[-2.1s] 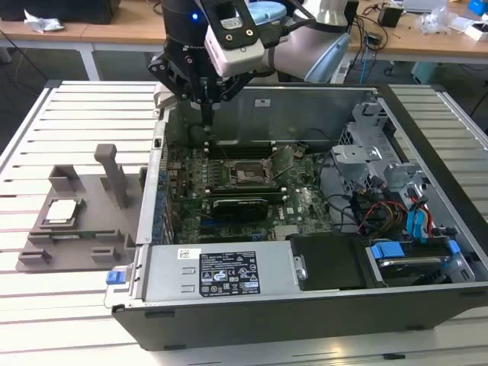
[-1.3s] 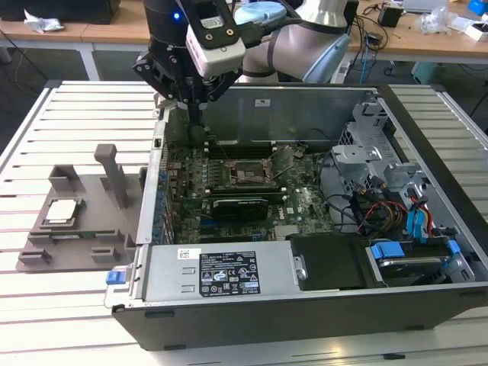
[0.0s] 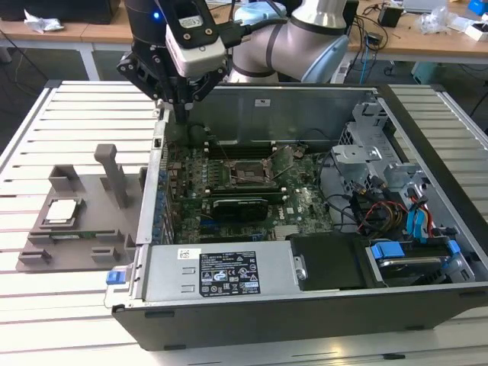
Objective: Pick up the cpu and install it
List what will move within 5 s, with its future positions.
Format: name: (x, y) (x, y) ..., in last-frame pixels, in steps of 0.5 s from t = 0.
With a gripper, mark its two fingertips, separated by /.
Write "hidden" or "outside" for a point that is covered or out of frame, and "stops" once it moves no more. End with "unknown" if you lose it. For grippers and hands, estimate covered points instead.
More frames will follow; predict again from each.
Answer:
gripper: (186, 125)/(185, 125) (182, 125)/(181, 125) (180, 125)/(179, 125) (176, 125)/(176, 125) (173, 125)/(173, 125) (172, 125)/(171, 125) (169, 125)/(168, 125) (166, 125)/(166, 125) (164, 125)/(163, 125) (161, 125)/(161, 125) (158, 125)/(157, 125)

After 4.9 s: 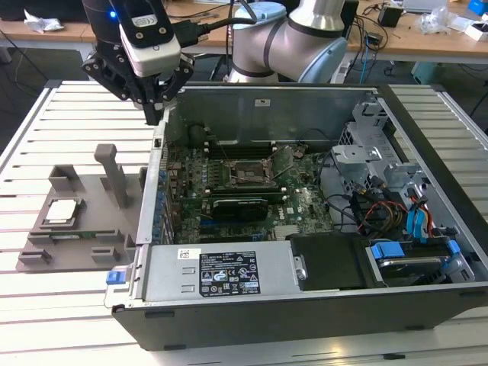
gripper: (158, 125)/(158, 125) (155, 125)/(155, 125) (152, 125)/(152, 125) (149, 125)/(149, 125) (147, 125)/(147, 125) (143, 125)/(143, 125) (139, 125)/(138, 125) (135, 125)/(134, 125) (131, 125)/(131, 125) (128, 125)/(127, 125) (123, 126)/(122, 126)

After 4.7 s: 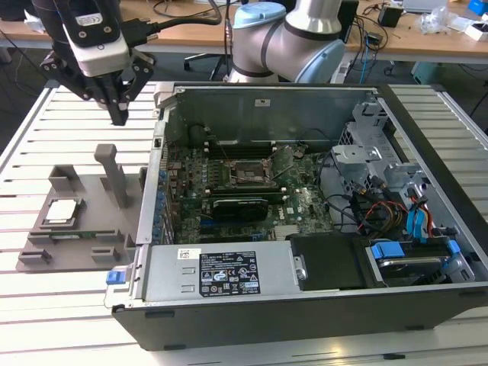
gripper: (126, 126)/(125, 125) (120, 126)/(120, 126) (115, 126)/(114, 126) (107, 126)/(106, 126) (101, 126)/(101, 126) (98, 126)/(97, 126) (93, 126)/(92, 126) (90, 126)/(89, 126) (87, 126)/(86, 126) (84, 126)/(84, 126) (80, 126)/(80, 126)

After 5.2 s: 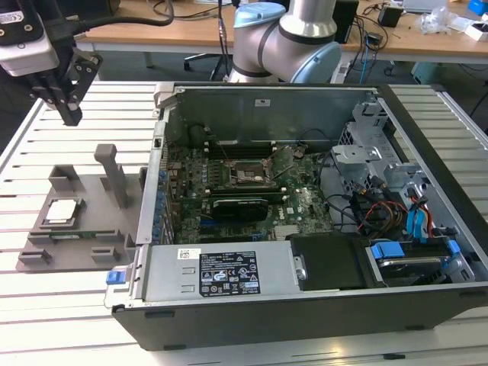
gripper: (79, 126)/(78, 126) (75, 126)/(74, 126) (70, 126)/(70, 126) (67, 126)/(66, 126) (63, 126)/(63, 126) (60, 126)/(60, 126) (58, 126)/(57, 126) (55, 126)/(55, 126) (53, 126)/(52, 126) (50, 126)/(49, 126) (47, 126)/(47, 126)

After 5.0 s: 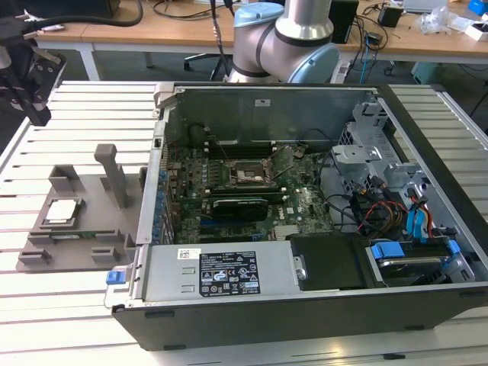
gripper: (47, 126)/(47, 126) (43, 126)/(43, 126) (40, 126)/(40, 126) (37, 126)/(37, 126) (34, 126)/(33, 126) (31, 126)/(30, 126) (27, 126)/(27, 126) (24, 126)/(23, 126) (22, 126)/(21, 126) (19, 126)/(19, 126) (15, 126)/(14, 126)

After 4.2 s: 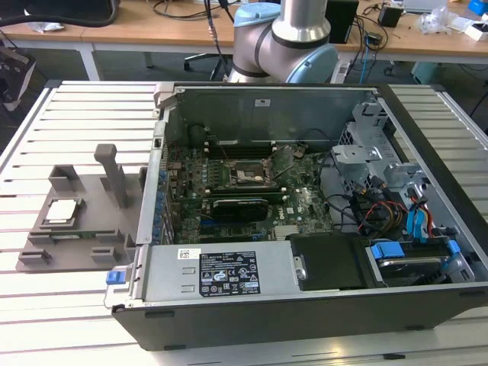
gripper: (21, 126)/(20, 126) (17, 126)/(17, 126) (14, 126)/(14, 126) (14, 126)/(13, 126) (14, 126)/(13, 126) (19, 127)/(8, 126) (33, 125)/outside stops

